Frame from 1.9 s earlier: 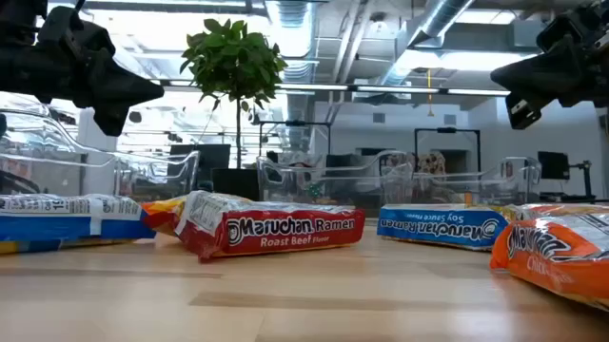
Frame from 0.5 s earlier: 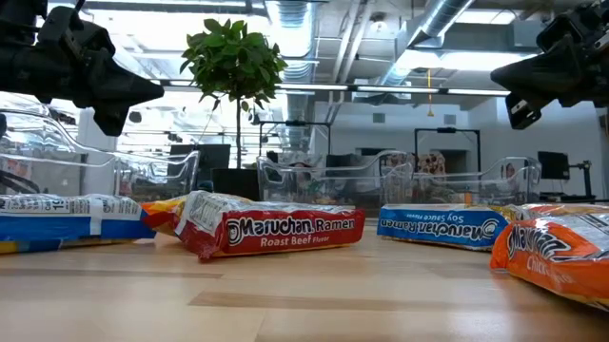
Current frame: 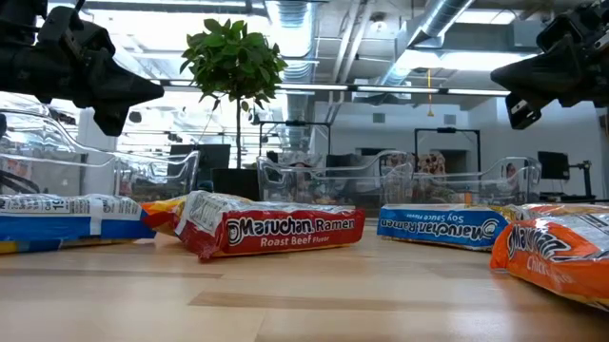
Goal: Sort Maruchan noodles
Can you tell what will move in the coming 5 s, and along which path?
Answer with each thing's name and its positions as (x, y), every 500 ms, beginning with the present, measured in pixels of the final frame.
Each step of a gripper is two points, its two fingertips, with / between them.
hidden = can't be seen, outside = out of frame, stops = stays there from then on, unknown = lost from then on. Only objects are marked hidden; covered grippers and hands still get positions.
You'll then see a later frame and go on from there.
orange chicken ramen packet: (569, 221) (569, 221) (569, 221) (569, 221) (569, 221) (569, 221) (569, 221) (570, 219) (563, 206) (547, 178) (539, 171)
robot's right gripper: (495, 78)/(492, 82) (495, 78)/(492, 82) (491, 81)/(488, 84) outside outside (564, 127)/(583, 135) (551, 206)/(573, 196) (546, 224)/(564, 213) (568, 196)/(569, 196) (537, 124)/(537, 124) (517, 110)/(517, 110)

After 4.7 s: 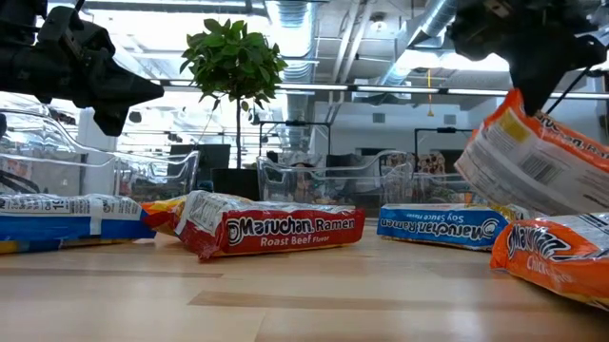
orange chicken ramen packet: (540, 164) (539, 175) (537, 186) (536, 192) stops
robot's right gripper: (532, 115)/(532, 115) (513, 102)/(513, 102) (468, 26)/(468, 26) outside outside outside outside outside outside outside outside

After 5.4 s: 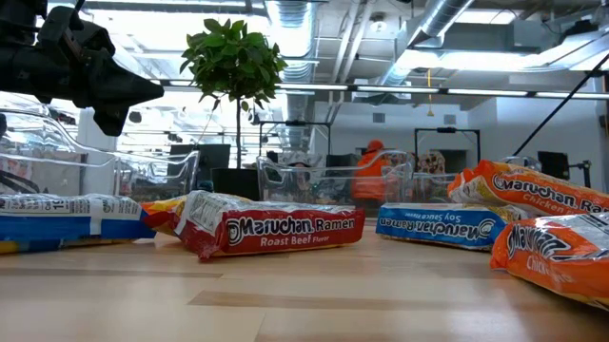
orange chicken ramen packet: (536, 192) (536, 192) (536, 192) (536, 192) (536, 192) (536, 192) (536, 192) (536, 192) (536, 192) (537, 193) (545, 200)
robot's right gripper: outside outside outside outside outside outside (383, 15)/(383, 15) (489, 28)/(491, 33) (474, 110)/(489, 130) (427, 176)/(455, 192) (451, 198)/(479, 206)

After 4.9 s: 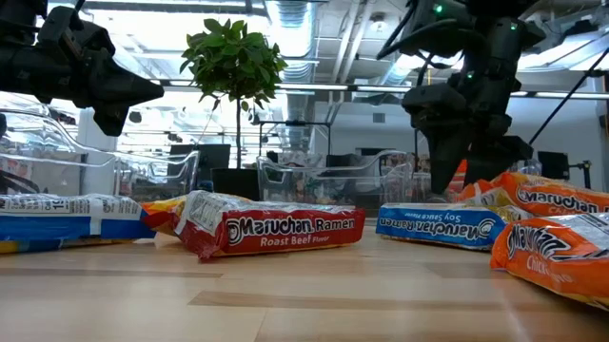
orange chicken ramen packet: (543, 199) (554, 204) (535, 181) (462, 49) (437, 104) (431, 150) (441, 160) (437, 173) (433, 187) (429, 204) (429, 204)
robot's right gripper: (440, 193)/(469, 205) (484, 206)/(490, 206) (471, 137)/(471, 137) (431, 24)/(431, 24) (425, 73)/(425, 73) (423, 117)/(423, 117) (437, 130)/(437, 130) (447, 152)/(447, 152) (420, 173)/(421, 173) (405, 170)/(411, 172) (391, 151)/(410, 159)

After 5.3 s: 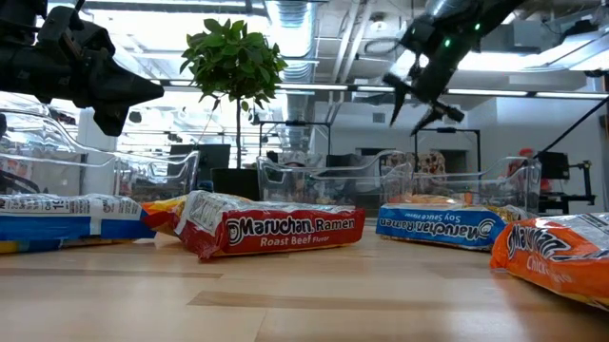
robot's right gripper: (388, 120)/(407, 132) (364, 86)/(380, 101) (346, 65)/(359, 84) (343, 59)/(356, 79) (343, 59)/(355, 79) (340, 54)/(351, 76) (336, 44)/(346, 69) (354, 50)/(359, 76) (410, 67)/(406, 94) (444, 72)/(435, 102) (408, 34)/(406, 70)

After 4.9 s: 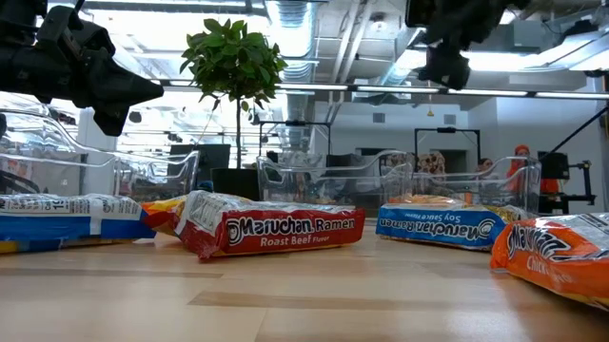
robot's left gripper: (160, 91)/(160, 91) (160, 92)/(160, 92) (160, 91)/(160, 91) (166, 64)/(166, 64) (179, 33)/(180, 16) (186, 21)/outside (190, 14)/outside (188, 8)/outside (187, 14)/outside (185, 23)/(179, 3) (184, 25)/(180, 2)
robot's right gripper: (422, 41)/(418, 76) (370, 30)/(373, 65) outside/(353, 27) outside/(342, 3) outside/(342, 4) outside/(342, 2) outside outside outside outside/(338, 1) outside/(340, 20)

